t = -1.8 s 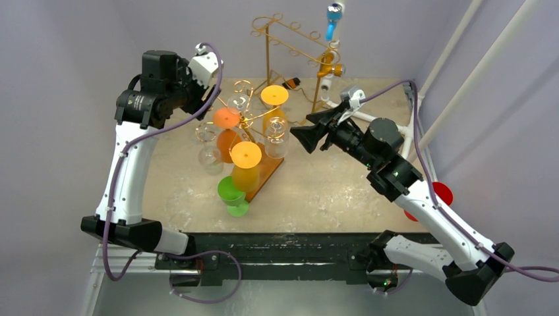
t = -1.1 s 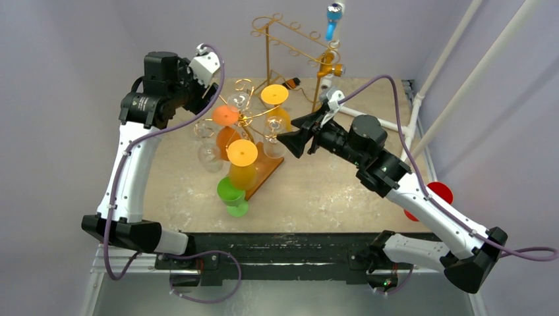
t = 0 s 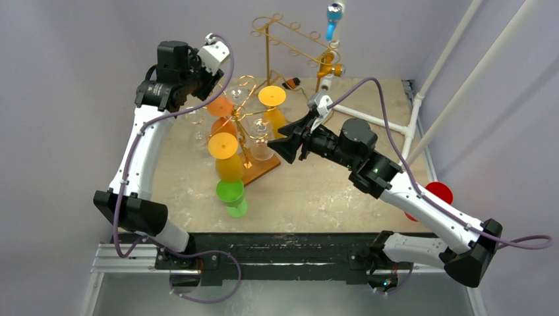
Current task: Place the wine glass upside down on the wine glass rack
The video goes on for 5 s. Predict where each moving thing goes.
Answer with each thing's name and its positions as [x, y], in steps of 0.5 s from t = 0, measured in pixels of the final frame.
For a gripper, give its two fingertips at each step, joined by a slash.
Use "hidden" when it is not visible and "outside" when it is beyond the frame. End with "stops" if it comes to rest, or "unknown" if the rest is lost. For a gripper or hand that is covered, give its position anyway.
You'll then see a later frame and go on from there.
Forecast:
robot's left gripper: [201, 76]/[212, 85] [201, 75]/[210, 83] [205, 78]/[207, 81] [207, 78]/[209, 80] [205, 76]/[211, 81] [176, 36]/[207, 57] [142, 68]/[171, 77] [145, 82]/[173, 88] [144, 71]/[170, 77] [156, 71]/[180, 79] [156, 73]/[180, 81]
robot's right gripper: [268, 141]/[279, 129] [266, 142]/[275, 131] [265, 142]/[274, 131] [261, 145]/[271, 134] [263, 145]/[272, 133] [269, 144]/[279, 130] [277, 143]/[289, 129] [282, 133]/[298, 122] [295, 100]/[312, 97] [302, 147]/[314, 145] [291, 177]/[295, 177]

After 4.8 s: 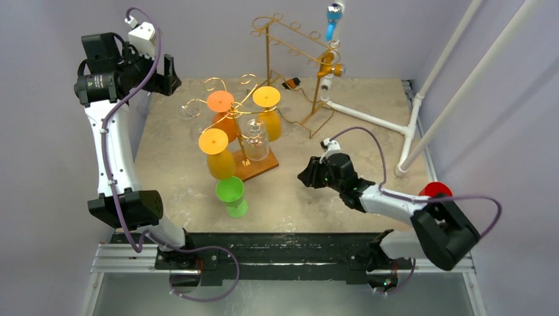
yellow wine glass: [218, 154] [218, 154] [218, 154] [211, 146] [206, 142] [202, 138] stops
clear wine glass: [255, 140] [255, 140] [255, 140] [247, 137] [243, 136] [239, 135] stops
robot's left gripper: [156, 73]/[180, 81] [153, 69]/[178, 77] [151, 67]/[177, 76] [152, 68]/[177, 76] [151, 68]/[177, 77] [150, 68]/[176, 76] [146, 67]/[174, 76] [122, 121]/[153, 125] [173, 176]/[192, 187] [198, 174]/[209, 193] [210, 174]/[216, 190]
robot's right gripper: [298, 175]/[304, 175] [277, 177]/[277, 177] [256, 180]/[257, 180] [245, 175]/[245, 175] [233, 173]/[233, 173] [243, 177]/[243, 177] [272, 172]/[272, 172] [277, 168]/[278, 168] [280, 162]/[280, 162] [280, 160]/[280, 160] [277, 157]/[277, 157]

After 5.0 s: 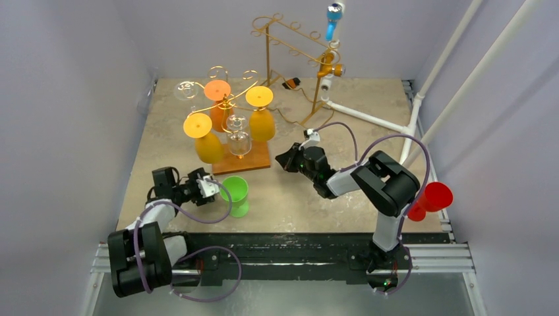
gold glass rack with wooden base: [230, 121] [230, 121] [230, 121] [229, 119] [226, 116] [222, 114] stops
yellow wine glass: [204, 138] [204, 138] [204, 138] [202, 135] [196, 129] [186, 120] [182, 116] [182, 115] [182, 115] [182, 115] [182, 109]
yellow wine glass: [261, 113] [261, 113] [261, 113] [260, 113] [255, 114] [247, 115] [244, 115] stops
orange wine glass: [220, 106] [220, 106] [220, 106] [220, 105] [219, 101] [217, 96] [217, 94] stops
clear wine glass: [238, 135] [238, 135] [238, 135] [236, 134] [228, 131] [216, 127] [211, 125] [211, 125] [211, 125] [211, 125] [206, 121]
robot's left gripper: [209, 175]/[215, 191] [206, 165]/[213, 179] [208, 161]/[214, 177] [207, 159]/[213, 174] [203, 154]/[209, 169] [198, 146]/[205, 160] [196, 141]/[202, 156] [193, 146]/[199, 161] [195, 155]/[198, 163] [197, 153]/[198, 160] [200, 143]/[201, 150]
robot's right gripper: [277, 157]/[277, 157] [277, 160]/[277, 160] [273, 155]/[273, 155] [271, 156]/[271, 157] [267, 156]/[267, 156] [257, 164]/[257, 164] [252, 171]/[252, 171] [266, 151]/[266, 151] [263, 137]/[263, 137] stops

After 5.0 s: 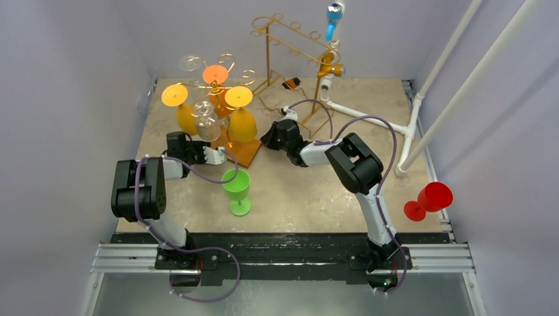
green wine glass: [237, 190] [238, 186] [239, 194] [242, 198] [255, 203] [246, 208] stops
yellow wine glass: [241, 114] [229, 122] [223, 127] stops
clear wine glass: [206, 121] [191, 119] [186, 120] stops
robot's left gripper: [200, 143]/[201, 150] [198, 136]/[199, 143] [196, 134]/[198, 147] [186, 139]/[188, 158] [159, 156]/[165, 175] [129, 131]/[149, 138] [147, 109]/[163, 106] [144, 116]/[158, 110] [146, 117]/[158, 110] [150, 106]/[162, 100] [153, 118]/[166, 112]
robot's right gripper: [261, 140]/[261, 140] [253, 147]/[253, 147] [250, 152]/[250, 152] [253, 154]/[253, 154] [257, 151]/[259, 151] [261, 152]/[262, 153] stops

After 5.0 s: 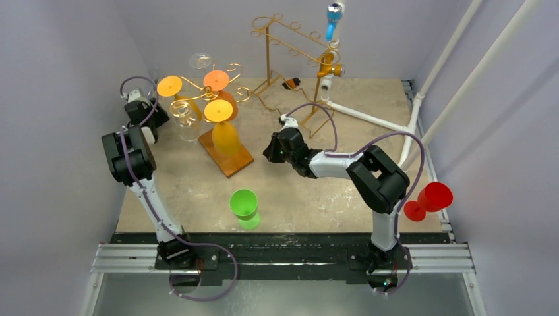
robot's left gripper: [153, 119]/[165, 113] [144, 111]/[156, 104] [149, 109]/[158, 103] [151, 107]/[155, 105] [151, 91]/[152, 91] [132, 75]/[133, 74] [158, 113]/[165, 108] [156, 114]/[165, 106] [147, 113]/[157, 104] [148, 108]/[157, 100] [153, 96]/[154, 95]
robot's right gripper: [265, 152]/[265, 152] [264, 153]/[265, 153] [264, 153]/[264, 153] [264, 154]/[265, 154] [264, 150]/[264, 150] [265, 148]/[265, 148] [263, 150]/[266, 149] [255, 143]/[264, 143] [258, 142]/[267, 142] [260, 140]/[268, 140] [260, 137]/[263, 137]

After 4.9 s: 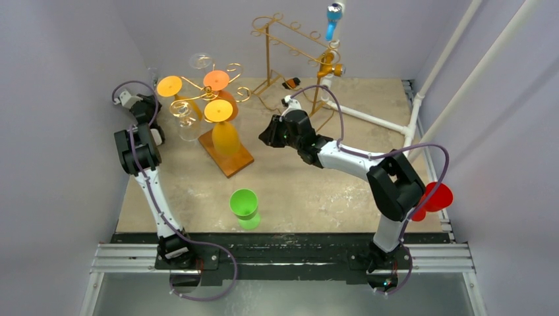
robot's left gripper: [152, 99]/[153, 97] [155, 106]/[157, 104] [146, 100]/[146, 100] [149, 109]/[158, 103] [143, 113]/[151, 105] [142, 108]/[150, 101] [145, 103]/[153, 97] [155, 93]/[158, 91] [153, 102]/[156, 100] [156, 102]/[157, 101] [161, 89]/[162, 89]

